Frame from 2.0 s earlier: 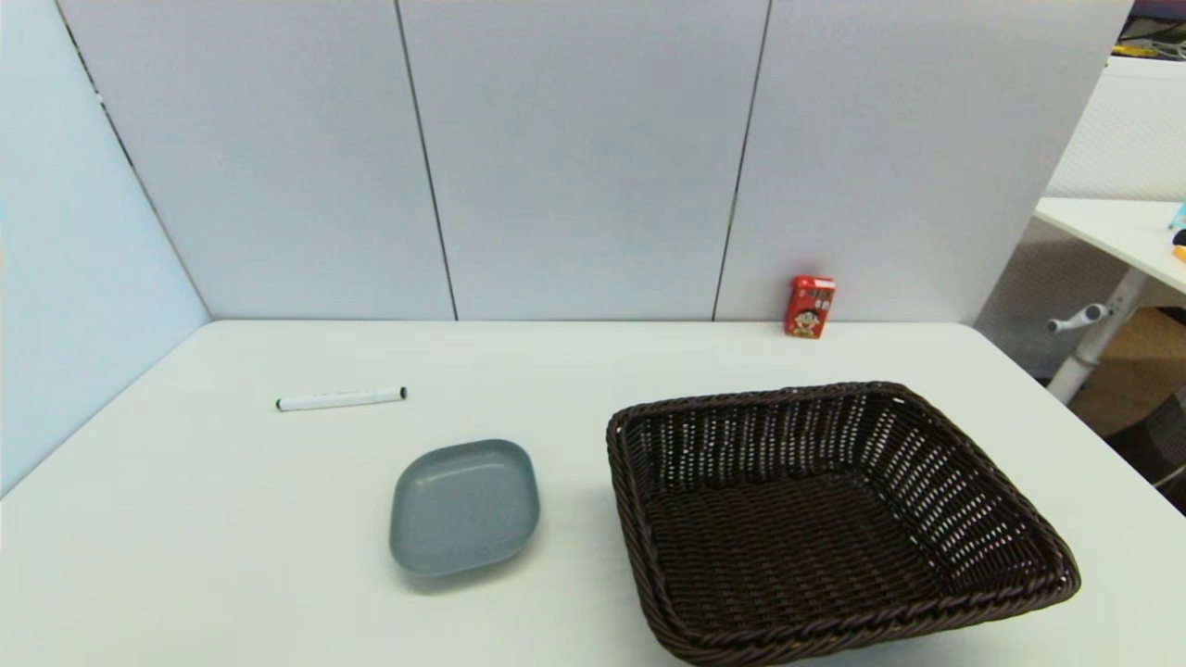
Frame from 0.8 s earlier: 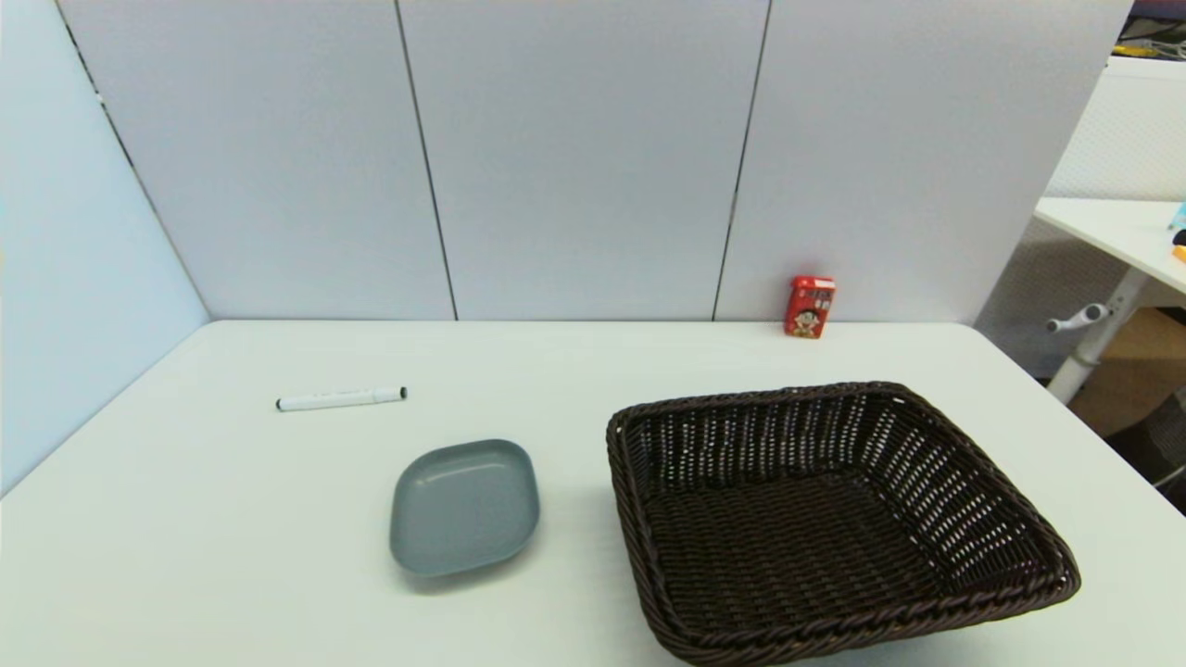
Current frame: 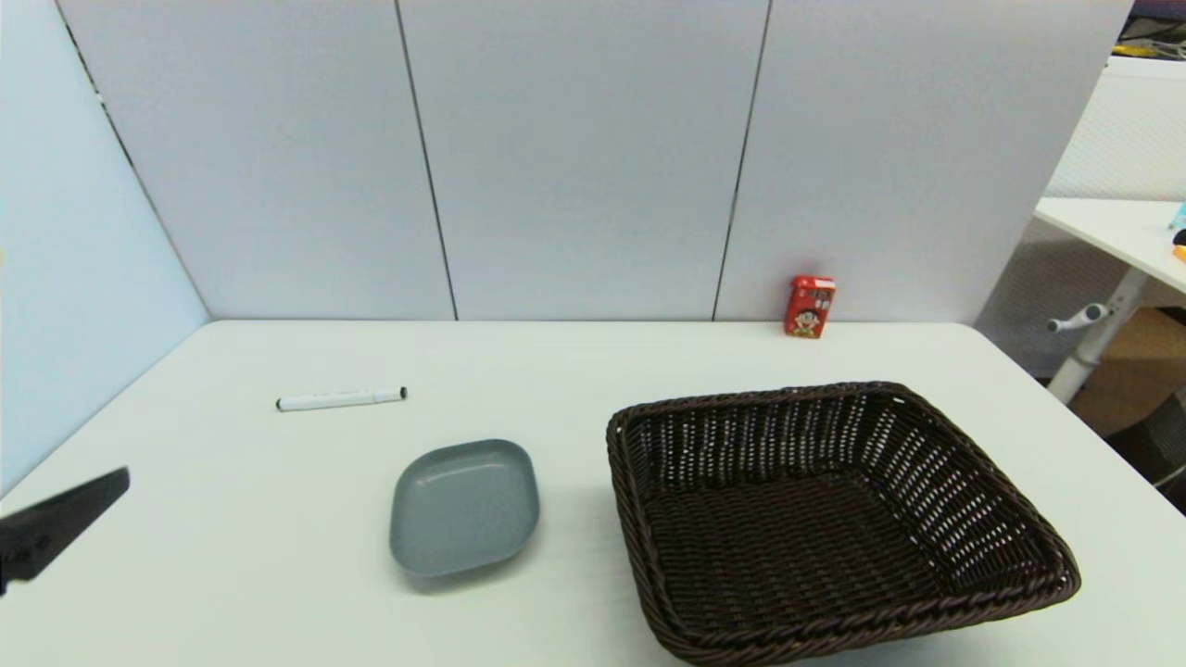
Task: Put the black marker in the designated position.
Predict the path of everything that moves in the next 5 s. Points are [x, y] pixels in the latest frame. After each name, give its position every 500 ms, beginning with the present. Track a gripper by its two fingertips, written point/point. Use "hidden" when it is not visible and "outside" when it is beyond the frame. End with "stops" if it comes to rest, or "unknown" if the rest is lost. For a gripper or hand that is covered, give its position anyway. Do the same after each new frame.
white marker with black ends: [341, 398] [341, 398] [341, 398] [341, 398] [341, 398] [341, 398] [341, 398] [341, 398] [341, 398] [338, 395] [368, 359]
robot's left gripper: outside/[129, 472] [209, 304]/[300, 329] [281, 338]/[336, 372] [280, 360]/[300, 411] [308, 360]/[317, 412] [324, 366]/[332, 415] [332, 375]/[339, 423] [335, 375]/[342, 422] [336, 383]/[341, 415] [339, 395]/[339, 400] [360, 361]/[361, 367]

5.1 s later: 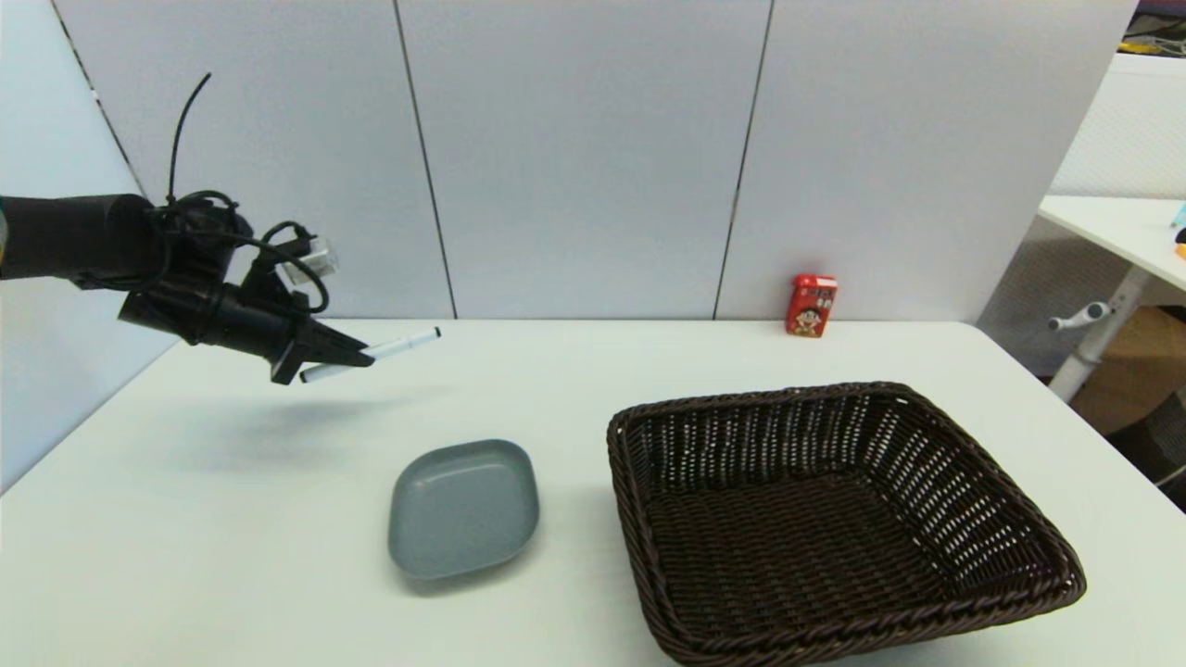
white marker with black ends: [373, 354] [433, 349] [494, 343] [542, 342] [540, 356] [544, 378] [549, 402] [555, 421] [560, 434] [565, 446] [565, 446]
robot's left gripper: [372, 354]/[373, 360] [502, 322]/[506, 326] [558, 343]/[567, 344] [533, 343]/[543, 342] [537, 357]/[546, 356] [552, 384]/[561, 382] [557, 413]/[567, 411] [560, 421]/[569, 419] [547, 422]/[587, 414] [505, 385]/[576, 370] [372, 295]/[462, 300]

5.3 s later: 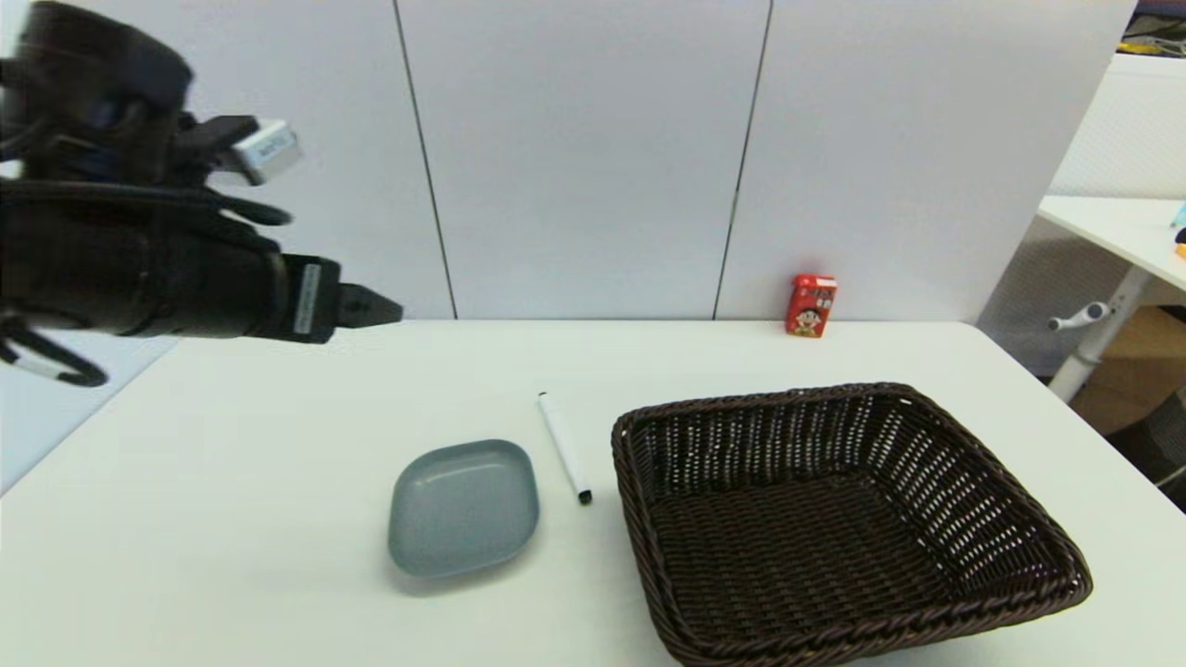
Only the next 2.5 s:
robot's left gripper: [277, 296]/[377, 315] [95, 366]/[210, 421] outside/[102, 619] outside/[80, 665] outside outside

